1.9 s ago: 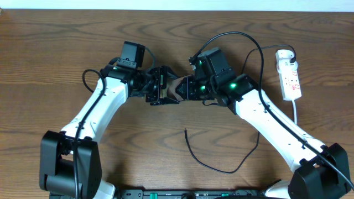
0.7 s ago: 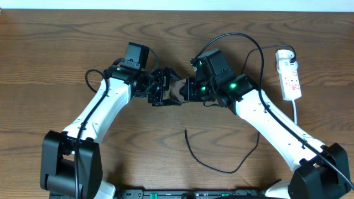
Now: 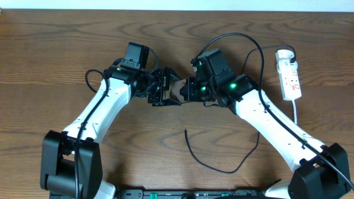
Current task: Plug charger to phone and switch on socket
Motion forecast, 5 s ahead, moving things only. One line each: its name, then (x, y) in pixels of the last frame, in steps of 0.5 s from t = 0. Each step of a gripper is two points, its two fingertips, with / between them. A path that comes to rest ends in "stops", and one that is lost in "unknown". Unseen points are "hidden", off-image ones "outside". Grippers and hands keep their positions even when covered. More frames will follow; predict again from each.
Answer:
Galaxy smartphone: (190, 90) (190, 91) (199, 86) (214, 66) (209, 44) (194, 36) (178, 29) (170, 31) (162, 33) (159, 34) (159, 33)
robot's left gripper: (180, 101)/(182, 81) (180, 102)/(182, 79) (179, 102)/(180, 78) (168, 73)/(172, 50) (163, 33)/(170, 19) (163, 25)/(169, 11) (161, 23)/(168, 9) (156, 31)/(163, 18) (154, 27)/(160, 16) (155, 24)/(157, 21) (155, 23)/(156, 22)
robot's right gripper: (182, 92)/(183, 92) (184, 93)/(184, 93) (189, 89)/(189, 89) (220, 69)/(221, 70) (210, 29)/(210, 29) (197, 22)/(197, 22) (179, 30)/(179, 30) (173, 33)/(173, 33) (164, 35)/(164, 36) stops

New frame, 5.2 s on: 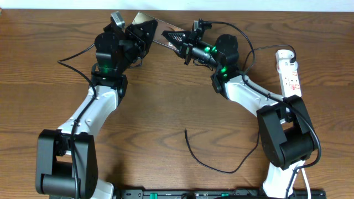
Galaxy smartphone: (159, 33) (159, 33) (159, 34) (152, 35) (132, 36) (112, 36) (101, 45) (103, 56) (104, 57) (100, 57) (96, 57)
robot's left gripper: (155, 23)/(156, 22) (156, 24)/(156, 23) (156, 24)/(156, 23) (157, 25)/(158, 24) (157, 25)/(158, 25) (119, 21)/(120, 20) (98, 37)/(98, 37) (106, 47)/(106, 47) (106, 47)/(106, 47) (106, 47)/(106, 47) (96, 47)/(95, 47)
robot's right gripper: (164, 35)/(164, 35) (164, 35)/(164, 36) (164, 36)/(164, 37) (162, 38)/(162, 43) (159, 34)/(160, 53) (159, 36)/(160, 54) (159, 59)/(169, 75) (178, 72)/(201, 82) (178, 109)/(205, 107) (185, 140)/(205, 136) (183, 139)/(197, 137)

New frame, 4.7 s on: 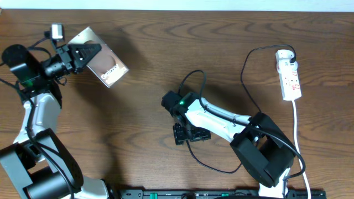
Galaxy smartphone: (98, 57) (95, 57) (94, 57) (94, 57) (94, 57) (94, 57) (104, 58) (115, 58) (123, 59) stops
black charger cable: (260, 125) (260, 125) (261, 125) (263, 125) (263, 125) (258, 120) (253, 120) (248, 120) (243, 120) (239, 118) (237, 116)
robot's left gripper: (100, 47)/(100, 47) (96, 47)/(95, 47) (96, 47)/(95, 47) (96, 47)/(95, 47) (96, 47)/(95, 47) (96, 47)/(95, 47) (101, 47)/(101, 47) (126, 49)/(126, 49) stops
robot's right gripper: (183, 142)/(202, 138) (185, 137)/(194, 136) (190, 136)/(190, 136) (193, 143)/(195, 143) (194, 144)/(194, 144) (177, 122)/(177, 122) (167, 113)/(167, 113) (166, 113)/(166, 113) (156, 106)/(156, 106) (152, 107)/(152, 107) (148, 100)/(148, 100)

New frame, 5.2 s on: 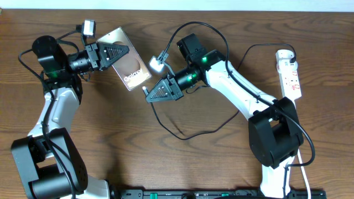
robot's right gripper: (147, 99)/(147, 99) (147, 97)/(147, 97) (149, 94)/(149, 94) (151, 92)/(151, 92) (149, 93)/(149, 93) (149, 93)/(149, 93) (148, 93)/(148, 93) (147, 95)/(147, 95) (146, 95)/(146, 95) (148, 94)/(148, 94) (153, 89)/(153, 89)

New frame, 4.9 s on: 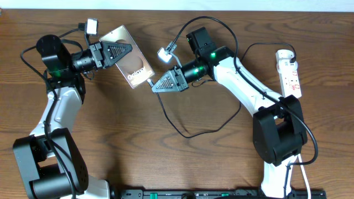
robot's right gripper: (153, 89)/(153, 89) (154, 92)/(154, 92) (148, 96)/(148, 96) (148, 96)/(148, 96) (147, 97)/(147, 97) (148, 95)/(148, 95) (148, 95)/(148, 95) (148, 95)/(148, 95) (148, 94)/(148, 94) (148, 94)/(148, 94) (144, 89)/(144, 89)

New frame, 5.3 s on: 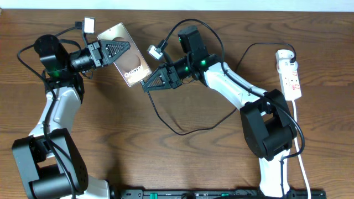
Galaxy smartphone: (124, 55) (112, 57) (100, 60) (104, 74) (119, 94) (128, 110) (134, 120) (136, 123) (138, 125) stops
black charger cable: (232, 112) (228, 111) (223, 109) (225, 112) (230, 119) (233, 125) (236, 130) (238, 132) (241, 132) stops
robot's left gripper: (130, 46)/(130, 46) (136, 50)/(136, 50) (114, 48)/(114, 48) (97, 57)/(97, 57) (119, 85)/(120, 85) (130, 106)/(131, 106) (133, 114)/(134, 114) (132, 120)/(137, 114) (131, 130)/(140, 118) (127, 135)/(138, 122) (111, 114)/(126, 104)
robot's right gripper: (144, 87)/(144, 87) (146, 88)/(141, 83) (150, 82)/(146, 78) (166, 81)/(183, 86) (196, 79)/(220, 84) (220, 66)/(250, 71) (226, 69)/(257, 74) (226, 69)/(257, 74) (226, 69)/(257, 74) (227, 69)/(257, 74) (250, 59)/(281, 67)

